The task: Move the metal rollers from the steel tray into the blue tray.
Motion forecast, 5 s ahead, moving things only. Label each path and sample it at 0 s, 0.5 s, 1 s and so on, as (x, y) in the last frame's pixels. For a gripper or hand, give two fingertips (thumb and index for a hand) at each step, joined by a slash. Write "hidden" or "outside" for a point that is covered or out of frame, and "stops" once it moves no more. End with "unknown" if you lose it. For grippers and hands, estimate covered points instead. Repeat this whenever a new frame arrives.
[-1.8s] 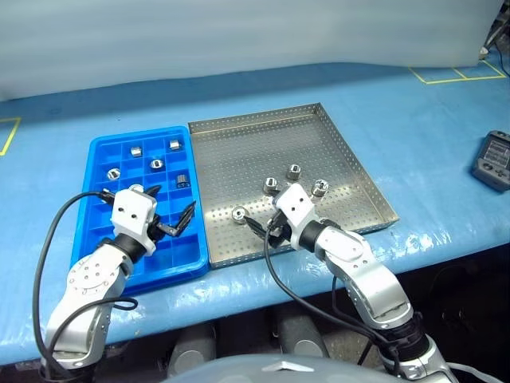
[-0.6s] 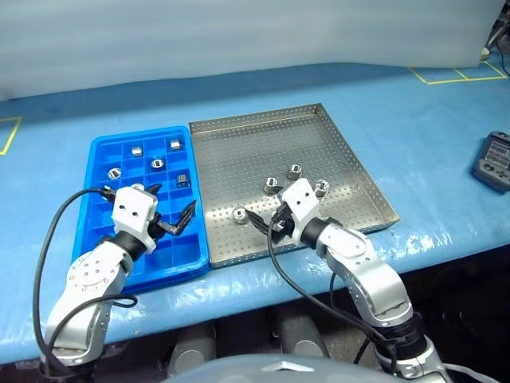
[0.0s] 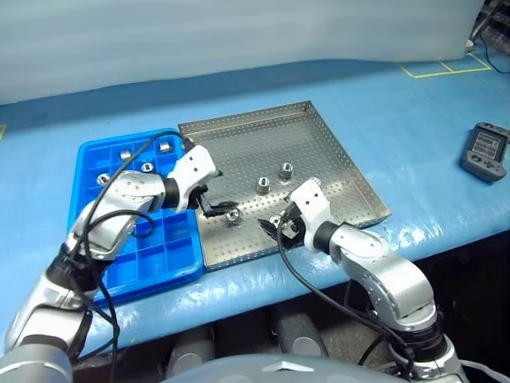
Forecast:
metal roller: (233, 216) (232, 219) (239, 203) (173, 198) (104, 198) (114, 208) hidden (75, 242) (66, 250) (82, 237) (104, 219)
metal roller: (263, 186) (257, 185) (259, 184) (270, 185) (280, 187) (276, 186) (266, 186) (245, 186) (231, 194) (180, 186) (138, 201)
metal roller: (277, 221) (271, 221) (273, 220) hidden hidden hidden hidden (262, 220) (255, 220) hidden hidden
metal roller: (287, 171) (280, 169) (282, 170) (293, 172) (304, 175) (299, 174) (289, 172) (268, 168) (259, 168) (274, 170) (295, 173)
metal roller: (313, 186) (306, 184) (309, 184) (319, 188) (329, 191) (325, 190) (315, 187) (294, 182) (286, 180) (301, 183) (321, 189)
metal roller: hidden hidden hidden hidden (332, 228) (328, 227) (328, 227) hidden (291, 219) (306, 221) (317, 223)
left gripper: (222, 173)/(238, 204) (226, 207)/(231, 237) (231, 196)/(237, 213) (170, 195)/(179, 204) (103, 197)/(116, 198) (122, 178)/(148, 176) (182, 153)/(217, 155) (240, 175)/(263, 178) (229, 185)/(244, 184) (178, 174)/(192, 172) (133, 187)/(149, 184)
right gripper: (257, 219)/(286, 197) (257, 221)/(287, 200) (253, 220)/(282, 198) (242, 223)/(269, 199) (233, 227)/(257, 201) (238, 226)/(263, 202) (250, 221)/(278, 200) (266, 213)/(297, 199) (263, 210)/(295, 197) (251, 214)/(281, 197) (237, 219)/(264, 197)

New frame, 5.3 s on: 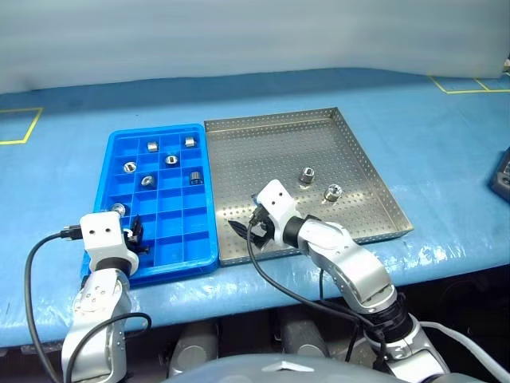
metal roller: (119, 211) (113, 214) (106, 218) (88, 233) (75, 242) (71, 245) (80, 234) (114, 210) (117, 208) (111, 211) (98, 219)
metal roller: (127, 235) hidden hidden (112, 251) (109, 253) (104, 255) (109, 247) (141, 228) (140, 227) (135, 229) (123, 236)
metal roller: hidden hidden (284, 223) (271, 221) (260, 219) (239, 206) (161, 175) (110, 222) (102, 243) hidden (95, 275)
metal roller: (308, 176) (303, 174) (297, 173) (279, 170) (268, 168) (263, 168) (271, 167) (304, 172) (305, 172) (306, 172) hidden
metal roller: (333, 193) (329, 191) (323, 189) (305, 184) (294, 181) (289, 180) (295, 180) (330, 190) (331, 190) (326, 188) (318, 185)
metal roller: hidden hidden hidden (302, 219) (299, 218) (295, 217) hidden (328, 226) hidden hidden hidden
left gripper: (121, 219)/(139, 215) (146, 197)/(171, 200) (178, 171)/(213, 183) (236, 184)/(257, 209) (250, 201)/(265, 224) (231, 200)/(245, 213) (153, 174)/(172, 173) (104, 219)/(122, 217) (92, 241)/(123, 236) (118, 214)/(164, 213) (191, 177)/(228, 191)
right gripper: (228, 221)/(253, 196) (243, 220)/(269, 198) (262, 220)/(289, 199) (274, 233)/(303, 213) (273, 239)/(303, 219) (267, 239)/(297, 219) (247, 238)/(272, 214) (221, 240)/(236, 206) (220, 238)/(236, 204) (238, 215)/(263, 190) (268, 173)/(308, 166)

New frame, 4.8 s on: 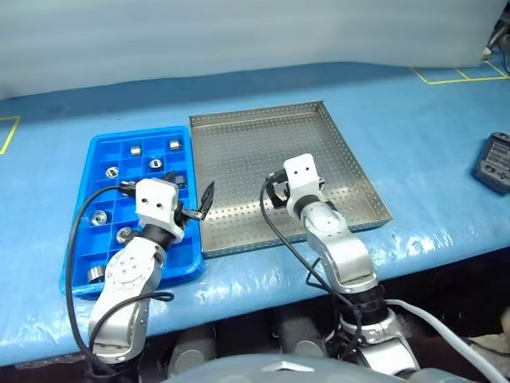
metal roller: (99, 218) (96, 220) (96, 221) (96, 222) (96, 222) (98, 220) (103, 216) (102, 217) (103, 217) (111, 212) (127, 202)
metal roller: (124, 235) (121, 237) (121, 237) (121, 238) (121, 238) (122, 236) (127, 233) (126, 234) (126, 235) hidden (147, 221)
metal roller: (96, 274) (93, 278) (93, 278) (93, 278) (93, 278) (95, 276) (99, 272) (98, 273) (98, 273) (104, 267) hidden
metal roller: hidden hidden hidden (253, 157) (240, 189) hidden hidden (239, 191) (240, 190) (212, 172) (186, 186)
metal roller: (318, 185) hidden hidden (312, 183) (312, 183) (314, 184) (319, 186) (317, 185) (318, 185) (326, 188) (341, 194)
metal roller: hidden hidden hidden hidden hidden hidden (318, 223) (316, 223) (317, 223) (324, 226) (335, 232)
left gripper: (175, 171)/(214, 181) (220, 188)/(253, 209) (226, 194)/(258, 215) (228, 195)/(260, 215) (229, 195)/(261, 217) (215, 195)/(248, 214) (200, 202)/(233, 222) (209, 203)/(241, 226) (207, 202)/(240, 222) (159, 200)/(199, 207) (122, 218)/(169, 217)
right gripper: (267, 180)/(307, 169) (269, 160)/(309, 161) (268, 161)/(309, 163) (266, 162)/(307, 164) (264, 165)/(305, 169) (226, 166)/(263, 161) (210, 187)/(243, 176) (225, 186)/(252, 179) (233, 186)/(248, 182) (202, 170)/(218, 163) (178, 190)/(194, 177)
human hand: outside (301, 152)/(292, 146) (276, 162)/(266, 155) (257, 157)/(247, 153) (239, 174)/(225, 169) (450, 284)/(437, 272) outside outside outside outside outside

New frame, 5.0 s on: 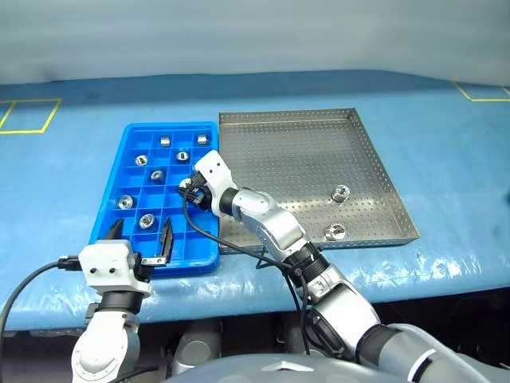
metal roller: (126, 203) (135, 197) (131, 199) (102, 217) (99, 219) (97, 220) (99, 220) (101, 218) (103, 217) stops
metal roller: (147, 221) (155, 216) (152, 219) (127, 235) (125, 237) (124, 238) (126, 237) (127, 236) (129, 235) stops
metal roller: (186, 186) (186, 185) (184, 195) (159, 204) (156, 205) (155, 206) (156, 206) (158, 205) (159, 204) stops
metal roller: (340, 194) (350, 198) (346, 195) (319, 185) hidden hidden (261, 187) hidden hidden (261, 188) (242, 176)
metal roller: (335, 232) (343, 237) (339, 235) hidden hidden hidden hidden hidden (318, 223) stops
left gripper: (122, 218)/(169, 217) (120, 221)/(168, 219) (139, 205)/(183, 209) (180, 187)/(218, 199) (191, 188)/(227, 202) (196, 189)/(231, 204) (197, 191)/(232, 205) (195, 193)/(230, 206) (193, 195)/(228, 208) (191, 197)/(227, 209) (182, 194)/(221, 205)
right gripper: (178, 190)/(194, 177) (177, 188)/(193, 176) (178, 176)/(199, 159) (265, 151)/(309, 153) (288, 166)/(332, 169) (299, 173)/(341, 176) (293, 172)/(336, 175) (266, 167)/(308, 167) (244, 172)/(284, 166) (253, 182)/(271, 180) (233, 172)/(250, 168)
human hand: outside outside outside outside (320, 170)/(306, 160) (307, 185)/(293, 184) (269, 194)/(251, 188) outside outside outside outside

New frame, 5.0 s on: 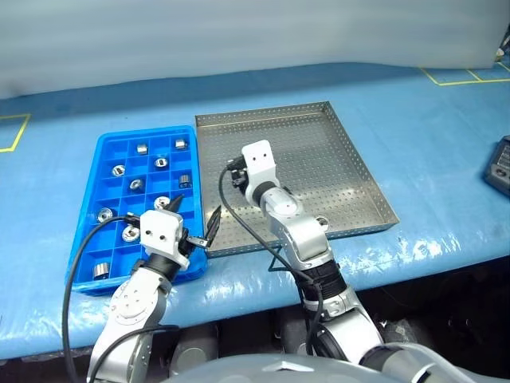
metal roller: (105, 215) (114, 210) (119, 207) (117, 209) (106, 215) (100, 219) (103, 217) (108, 214) (126, 203) (141, 195) (138, 196)
metal roller: (131, 233) (138, 228) (143, 226) (141, 227) (132, 233) (127, 236) (129, 235) (133, 232) (149, 221) (162, 215) (159, 216)
metal roller: (101, 271) (108, 264) (112, 260) hidden hidden (98, 275) (100, 273) (103, 269) (118, 255) (131, 246) (128, 247)
metal roller: (162, 203) (170, 201) (173, 198) (169, 198) (160, 202) (155, 205) (158, 204) (162, 201) (179, 195) (192, 191) (189, 192)
metal roller: (242, 176) (187, 194) (190, 217) (195, 221) (186, 223) (182, 224) (185, 224) (186, 223) hidden hidden (210, 218)
metal roller: (320, 224) (325, 228) (328, 229) (327, 228) (318, 225) (313, 222) (306, 220) (260, 209) (188, 211) (179, 233) (179, 244)
left gripper: (182, 194)/(221, 205) (151, 216)/(193, 225) (153, 232)/(195, 241) (164, 222)/(204, 234) (189, 213)/(225, 231) (208, 209)/(240, 230) (201, 216)/(236, 234) (161, 229)/(199, 241) (120, 246)/(167, 249) (118, 253)/(167, 254) (116, 229)/(165, 235)
right gripper: (233, 172)/(250, 168) (177, 199)/(192, 185) (178, 221)/(195, 206) (190, 218)/(214, 199) (254, 210)/(280, 196) (297, 212)/(322, 203) (296, 219)/(314, 209) (249, 212)/(265, 201) (172, 218)/(186, 200) (163, 239)/(176, 221) (179, 211)/(201, 188)

